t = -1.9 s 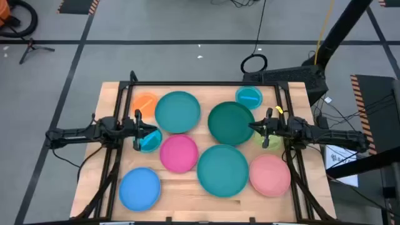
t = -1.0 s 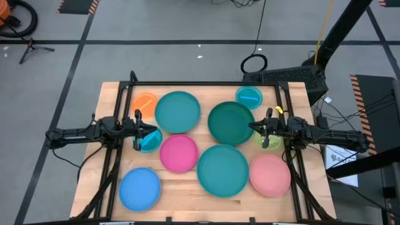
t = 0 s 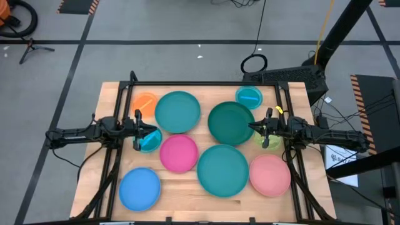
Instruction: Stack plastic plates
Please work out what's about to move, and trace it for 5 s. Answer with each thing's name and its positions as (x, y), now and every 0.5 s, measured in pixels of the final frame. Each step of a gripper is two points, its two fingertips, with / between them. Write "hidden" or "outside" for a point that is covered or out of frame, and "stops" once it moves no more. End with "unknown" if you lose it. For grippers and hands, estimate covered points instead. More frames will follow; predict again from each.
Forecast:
robot's left gripper: (157, 128)/(157, 129) (157, 128)/(157, 129) (156, 127)/(156, 128) (152, 122)/(152, 123) (150, 114)/(150, 115) (149, 110)/(149, 111) (160, 113)/(160, 114) (186, 127)/(187, 128) (202, 152)/(202, 153) (213, 152)/(214, 154) (211, 150)/(212, 152)
robot's right gripper: (247, 127)/(248, 126) (247, 127)/(248, 126) (248, 126)/(248, 125) (252, 118)/(252, 117) (257, 110)/(257, 109) (246, 116)/(246, 115) (242, 120)/(242, 119) stops

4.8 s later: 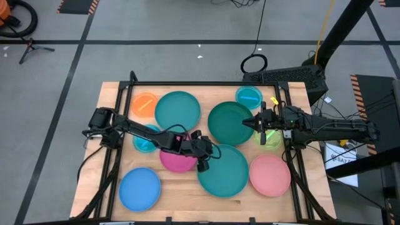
robot's left gripper: (213, 151)/(213, 152) (210, 148)/(212, 154) (211, 144)/(213, 152) (212, 142)/(214, 149) (211, 144)/(214, 151) (210, 145)/(213, 152) (210, 146)/(213, 153) (211, 148)/(213, 155) (211, 149)/(213, 153) (213, 150)/(213, 151) (212, 146)/(213, 147)

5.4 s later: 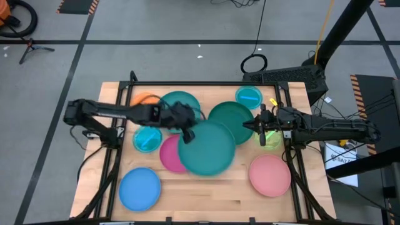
large teal plate: (206, 148) (197, 135) (187, 121) (178, 108) (178, 109) (179, 111) stops
robot's left gripper: (196, 119)/(196, 120) (173, 88)/(173, 89) (165, 87)/(165, 87) (165, 90)/(166, 91) (165, 90)/(166, 91) (164, 89)/(167, 92) (168, 94)/(174, 99) (200, 114)/(204, 121) (204, 110)/(208, 117) (213, 107)/(217, 113) (214, 104)/(218, 109)
robot's right gripper: (242, 125)/(243, 124) (242, 125)/(242, 124) (242, 125)/(242, 124) (242, 125)/(242, 124) (242, 125)/(242, 124) (242, 125)/(242, 124) (242, 125)/(242, 124) (242, 125)/(242, 124) (242, 123)/(242, 122) (243, 125)/(243, 123) (247, 132)/(247, 131)

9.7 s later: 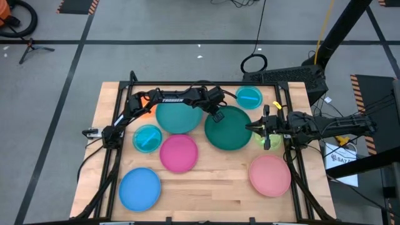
dark green plate: (228, 128) (229, 127) (217, 120) (203, 112) (189, 105) (182, 104) (183, 104) (182, 104) (177, 106) stops
robot's left gripper: (216, 110)/(216, 110) (219, 106)/(219, 106) (214, 99)/(214, 100) (190, 88)/(190, 88) (173, 83)/(173, 84) (171, 82)/(171, 83) (170, 82)/(171, 83) (168, 83)/(168, 83) (159, 89)/(159, 89) stops

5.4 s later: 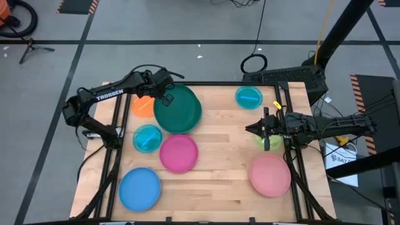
robot's left gripper: (160, 90)/(161, 91) (160, 90)/(164, 93) (172, 94)/(175, 99) (170, 107)/(173, 112) (164, 103)/(167, 108) (160, 104)/(163, 110) (160, 110)/(162, 115) stops
robot's right gripper: (245, 129)/(245, 128) (245, 130)/(245, 128) (244, 124)/(244, 123) (235, 123)/(235, 122) (222, 122)/(223, 121) (228, 137)/(229, 136) (248, 147)/(249, 146) (246, 159)/(247, 157) (243, 172)/(249, 170) (248, 178)/(253, 175) (250, 179)/(251, 178)

